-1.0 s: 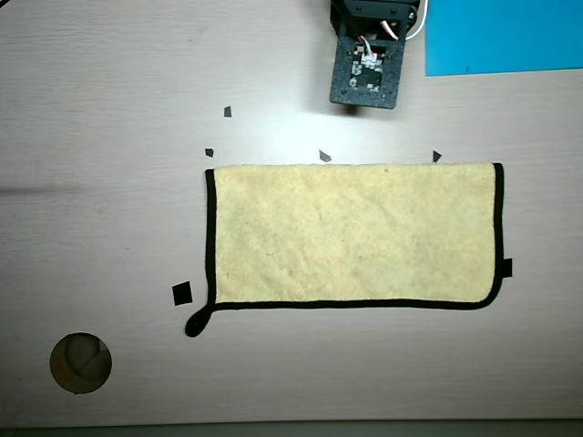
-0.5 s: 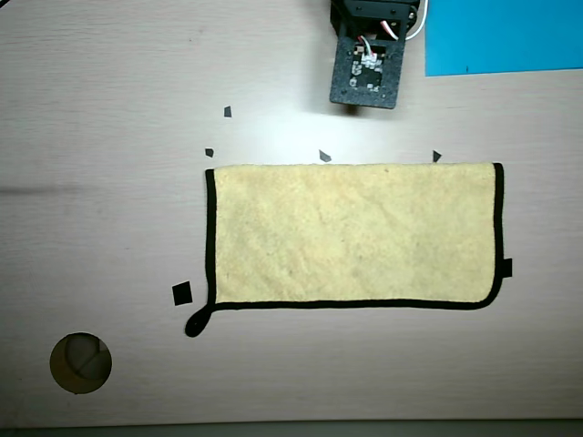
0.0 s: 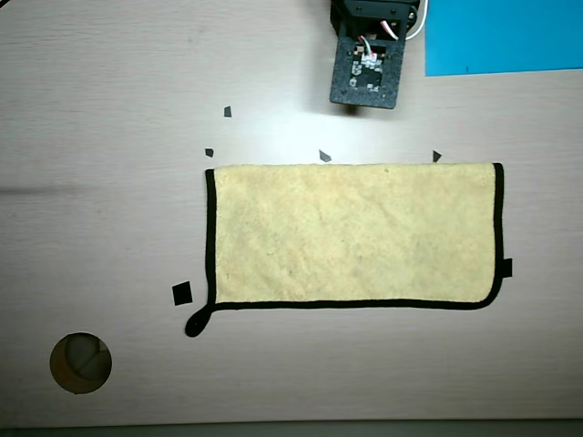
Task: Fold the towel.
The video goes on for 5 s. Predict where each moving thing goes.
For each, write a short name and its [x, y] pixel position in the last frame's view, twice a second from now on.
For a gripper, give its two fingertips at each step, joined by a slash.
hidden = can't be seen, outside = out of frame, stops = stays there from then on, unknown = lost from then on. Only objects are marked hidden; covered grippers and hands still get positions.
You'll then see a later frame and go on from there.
gripper: [354, 51]/[354, 51] [354, 51]/[354, 51] [354, 51]/[354, 51] [354, 49]/[354, 49] [331, 77]/[331, 78] [265, 117]/[255, 148] [254, 149]/[247, 173] [252, 174]/[246, 197] [245, 188]/[244, 195] [249, 196]/[249, 196] [256, 222]/[256, 222]

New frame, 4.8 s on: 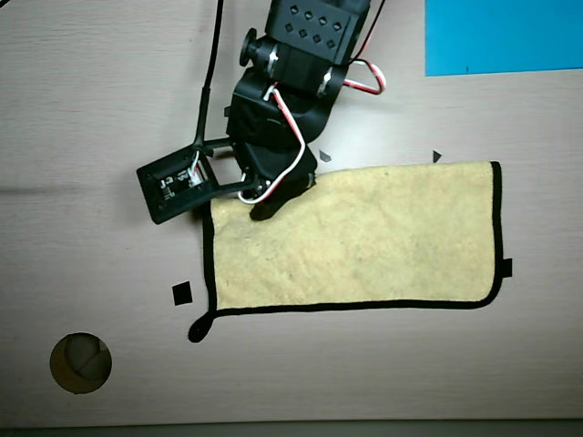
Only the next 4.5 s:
yellow towel with black trim: [353, 239] [368, 236] [394, 237] [416, 243] [433, 246] [433, 236] [434, 233] stops
gripper: [249, 217]/[249, 217] [288, 219]/[288, 219] [346, 237]/[346, 237] [417, 253]/[417, 253] [469, 244]/[469, 244] [465, 213]/[465, 213] [471, 193]/[472, 193] [461, 177]/[493, 179] [470, 170]/[504, 180] [426, 152]/[447, 165]

